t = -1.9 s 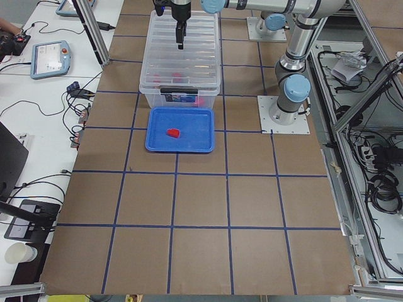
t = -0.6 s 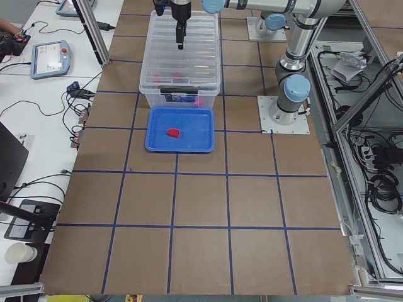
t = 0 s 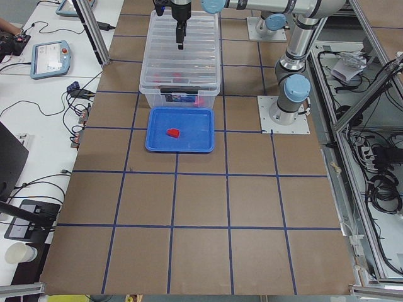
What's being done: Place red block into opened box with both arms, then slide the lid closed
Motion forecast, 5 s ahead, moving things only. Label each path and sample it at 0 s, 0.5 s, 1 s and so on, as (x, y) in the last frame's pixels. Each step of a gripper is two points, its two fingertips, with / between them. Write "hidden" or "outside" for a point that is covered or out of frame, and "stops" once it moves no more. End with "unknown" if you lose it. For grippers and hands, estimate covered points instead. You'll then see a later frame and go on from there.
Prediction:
clear ribbed plastic lid: (182, 48) (182, 47) (182, 40) (183, 31) (184, 25) stops
black gripper: (181, 49)/(181, 45) (181, 49)/(181, 45) (181, 49)/(181, 45) (181, 49)/(181, 45) (180, 53)/(180, 49) (176, 66)/(176, 62) (172, 80)/(172, 75) (169, 95)/(170, 90) (168, 113)/(170, 108) (168, 131)/(169, 125) (166, 131)/(167, 126)

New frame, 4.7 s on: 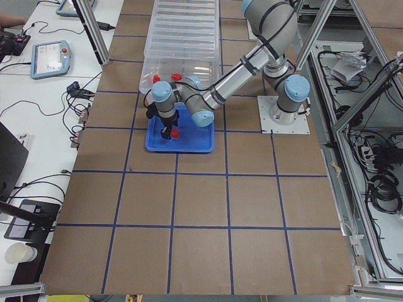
red block: (173, 133) (169, 121) (165, 109) (162, 98) (166, 91) (170, 84) (173, 79) hidden hidden hidden hidden
black gripper: (167, 138)/(169, 133) (164, 126)/(166, 120) (161, 113)/(163, 108) (159, 101)/(160, 96) (162, 94)/(164, 89) (166, 86)/(168, 82) (169, 83)/(170, 78) (170, 88)/(171, 84) (170, 86)/(171, 81) (172, 62)/(172, 58) (176, 45)/(176, 41)

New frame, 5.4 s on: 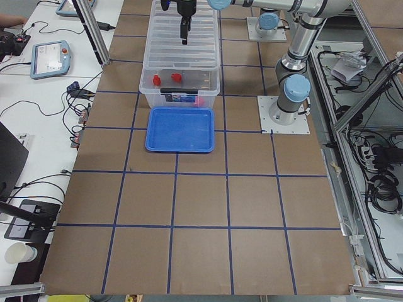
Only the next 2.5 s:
clear ribbed plastic lid: (183, 31) (183, 41) (182, 48) stops

